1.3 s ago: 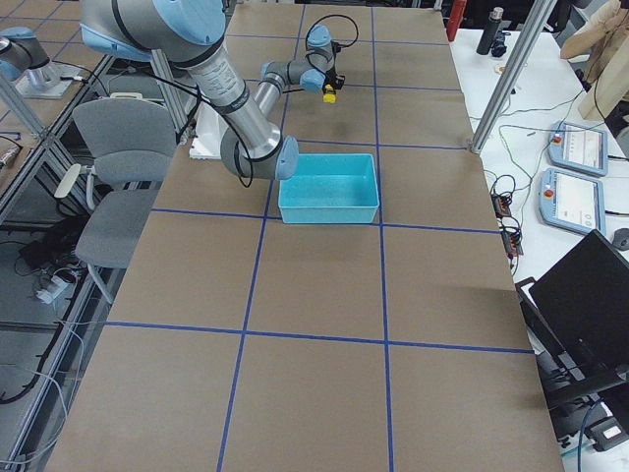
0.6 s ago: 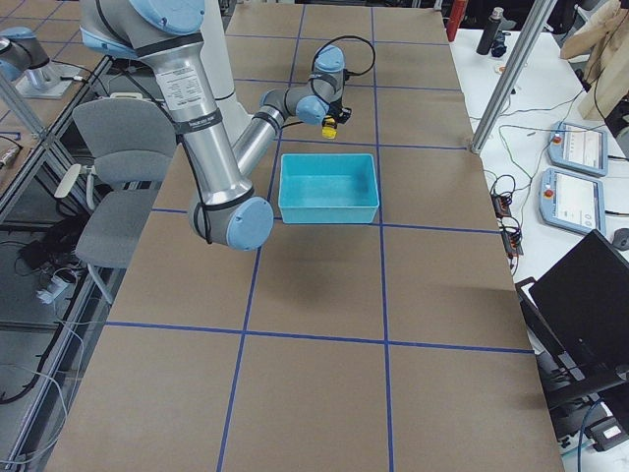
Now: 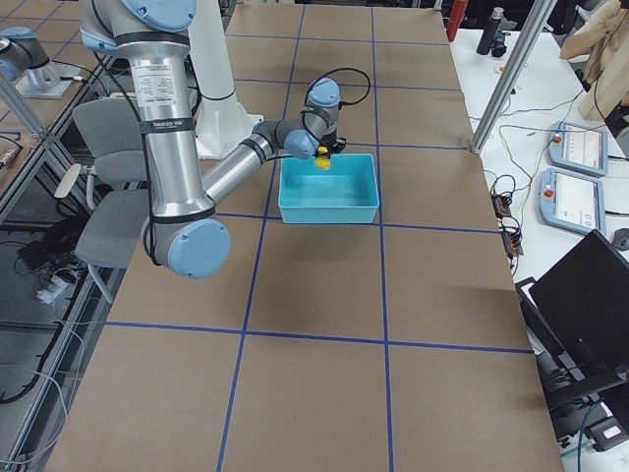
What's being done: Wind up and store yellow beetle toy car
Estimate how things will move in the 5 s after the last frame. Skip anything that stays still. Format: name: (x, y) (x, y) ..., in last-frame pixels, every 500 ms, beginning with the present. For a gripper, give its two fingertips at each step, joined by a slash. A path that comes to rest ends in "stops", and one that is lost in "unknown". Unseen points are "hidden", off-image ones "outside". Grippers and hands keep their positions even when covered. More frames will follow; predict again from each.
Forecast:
yellow beetle toy car: (322, 158) (326, 191) stops
robot's right gripper: (318, 165)/(329, 166) (322, 190)/(333, 191) (320, 192)/(334, 193) (318, 182)/(343, 186) (323, 214)/(350, 226) (330, 298)/(348, 326) (347, 320)/(353, 354) (360, 317)/(349, 348) (351, 307)/(337, 338) (312, 308)/(300, 340) (301, 314)/(295, 348)

